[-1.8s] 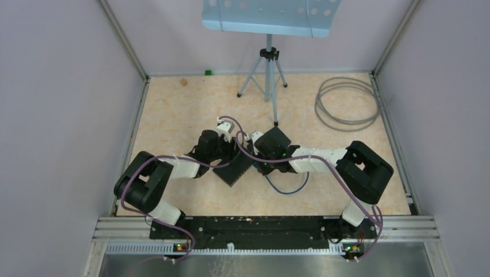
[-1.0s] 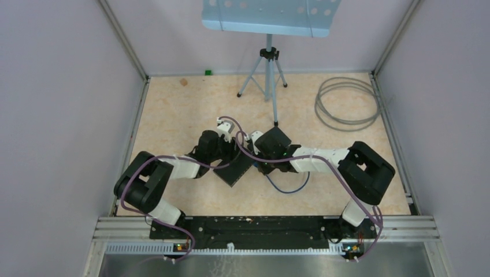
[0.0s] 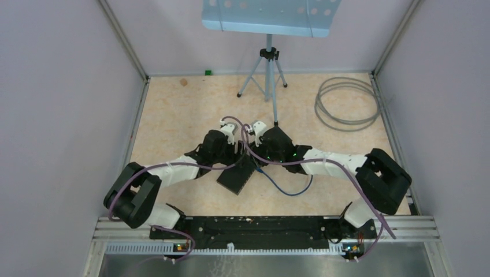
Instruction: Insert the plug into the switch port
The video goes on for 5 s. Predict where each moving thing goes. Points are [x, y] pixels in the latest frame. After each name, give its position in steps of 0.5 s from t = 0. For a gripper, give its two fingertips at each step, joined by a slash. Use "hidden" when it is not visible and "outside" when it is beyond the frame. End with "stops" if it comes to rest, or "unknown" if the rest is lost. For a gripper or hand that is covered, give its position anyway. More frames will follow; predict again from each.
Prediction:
coiled grey ethernet cable: [348, 104] [348, 104] [348, 104] [348, 104] [348, 105] [343, 114] [325, 121] [319, 125] [320, 125] [321, 131] [332, 133]
robot's left gripper: [233, 155]/[247, 158] [208, 140]/[227, 139] [206, 145]/[225, 144] [206, 146]/[225, 145] [206, 146]/[225, 145] [207, 147]/[226, 146] [216, 141]/[234, 140] [222, 134]/[238, 135] [223, 133]/[239, 135] [224, 142]/[240, 143] [223, 161]/[241, 162]
robot's right gripper: [250, 159]/[256, 154] [279, 131]/[288, 130] [309, 89]/[324, 93] [310, 100]/[325, 103] [316, 100]/[319, 101] [322, 109]/[323, 109] [301, 116]/[302, 115] [315, 111]/[316, 111] [332, 77]/[333, 76] [337, 113]/[345, 113] [284, 123]/[299, 123]

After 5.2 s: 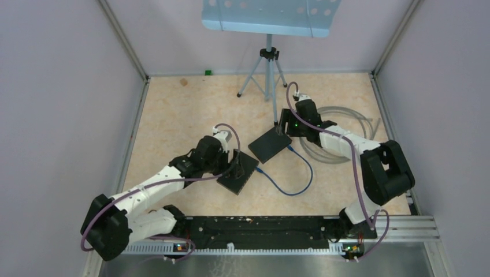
black network switch: [237, 172] [237, 172] [237, 172] [235, 173] [231, 173] [222, 172] [218, 171] stops
black network switch: [270, 145] [270, 145] [270, 145] [265, 144] [258, 143] [249, 143] stops
short blue ethernet cable: [286, 171] [286, 171] [286, 171] [283, 170] [278, 168] [270, 166] stops
coiled grey ethernet cable: [338, 135] [338, 135] [338, 135] [338, 135] [338, 135] [336, 135] [335, 135] [329, 131] [323, 127] [318, 122] [303, 133]
robot's left gripper: [225, 169]/[243, 172] [232, 172]/[250, 179] [235, 171]/[252, 179] [232, 168]/[248, 178] [223, 171]/[241, 178] [209, 169]/[230, 175] [214, 154]/[237, 159] [212, 151]/[235, 155] [211, 152]/[233, 157] [211, 145]/[233, 149] [222, 136]/[242, 138]
robot's right gripper: [277, 130]/[291, 131] [278, 132]/[292, 133] [278, 138]/[291, 140] [278, 138]/[290, 140] [265, 136]/[276, 137] [259, 123]/[275, 124] [300, 115]/[317, 120] [307, 117]/[317, 120] [307, 124]/[308, 124] [306, 123]/[307, 123] [294, 130]/[298, 126]

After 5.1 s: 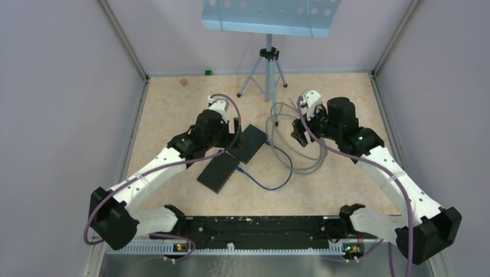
coiled grey ethernet cable: [297, 138] [299, 154] [299, 154] [299, 152] [305, 136] [307, 128] [335, 116] [357, 117] [324, 130] [301, 163] [290, 183]
robot's left gripper: [221, 136]/[242, 137] [219, 138]/[240, 140] [218, 140]/[239, 142] [217, 142]/[237, 143] [214, 140]/[235, 141] [216, 117]/[236, 118] [214, 116]/[234, 117] [214, 116]/[234, 117] [212, 117]/[232, 118] [212, 118]/[233, 118] [212, 124]/[231, 123]
robot's right gripper: [292, 134]/[305, 121] [274, 123]/[292, 123] [265, 131]/[280, 139] [269, 130]/[270, 131] [275, 126]/[276, 126] [279, 137]/[280, 137] [306, 121]/[307, 121] [319, 113]/[321, 112] [291, 144]/[292, 142] [278, 183]/[280, 177] [271, 180]/[281, 161]

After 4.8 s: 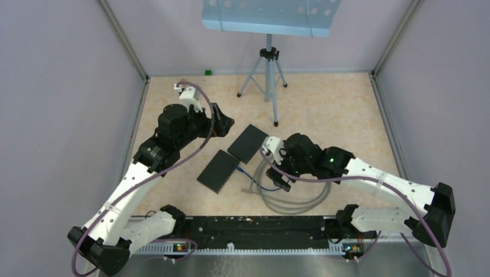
coiled grey ethernet cable: [290, 184] [291, 182] [291, 180] [292, 179] [294, 179] [295, 179] [294, 178] [288, 175] stops
robot's left gripper: [212, 120]/[232, 120] [209, 138]/[227, 134] [205, 145]/[223, 140] [205, 145]/[223, 141] [205, 145]/[223, 141] [205, 145]/[223, 141] [211, 138]/[227, 138] [225, 131]/[233, 138] [241, 133]/[247, 143] [256, 141]/[263, 146] [265, 148]/[266, 149]
robot's right gripper: [275, 184]/[284, 164] [256, 183]/[266, 163] [252, 195]/[256, 184] [252, 198]/[255, 188] [250, 196]/[252, 188] [251, 191]/[251, 191] [251, 182]/[251, 181] [257, 167]/[257, 166] [261, 160]/[262, 159] [264, 155]/[264, 155] [264, 154]/[265, 153]

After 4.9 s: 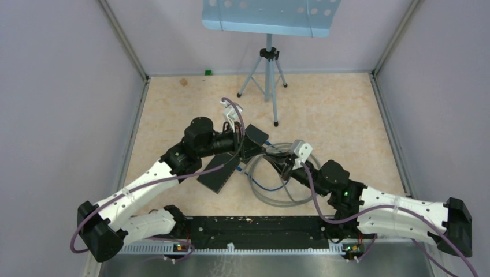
coiled grey ethernet cable: [286, 174] [284, 176] [282, 176] [281, 177] [284, 178] [294, 175] [307, 177] [310, 181] [307, 181] stops
robot's left gripper: [264, 148]/[266, 149] [264, 150]/[264, 150] [249, 170]/[249, 170] [245, 197]/[245, 197] [245, 198]/[245, 199] [248, 169]/[244, 199] [236, 135]/[248, 157] [249, 131]/[258, 156] [261, 138]/[262, 169] [260, 141]/[261, 165] [252, 136]/[256, 154]
robot's right gripper: [264, 154]/[265, 153] [261, 158]/[272, 144] [261, 173]/[265, 154] [250, 201]/[246, 184] [244, 200]/[243, 199] [255, 172]/[255, 171] [266, 147]/[267, 146] [262, 140]/[263, 139] [252, 141]/[253, 140] stops

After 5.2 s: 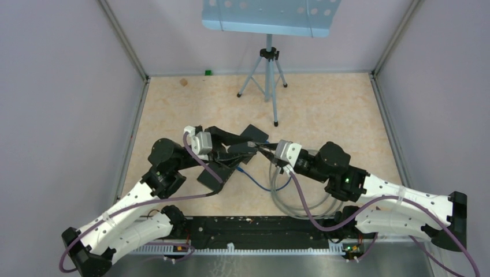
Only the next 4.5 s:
coiled grey ethernet cable: [306, 181] [306, 181] [305, 183] [305, 183] [305, 183] [305, 183] [306, 182] [307, 181] [313, 172] [317, 172]
robot's left gripper: [253, 139]/[256, 151] [256, 145]/[256, 145] [249, 151]/[249, 151] [249, 157]/[249, 157] [249, 159]/[249, 159] [249, 159]/[249, 159] [242, 135]/[250, 163] [216, 124]/[231, 128] [200, 143]/[219, 139] [202, 159]/[220, 154]
robot's right gripper: [251, 144]/[252, 143] [251, 146]/[252, 144] [251, 159]/[256, 147] [253, 158]/[256, 147] [247, 164]/[248, 154] [247, 160]/[248, 157] [247, 151]/[248, 150] [263, 128]/[263, 128] [282, 91]/[283, 90] [246, 154]/[247, 154]

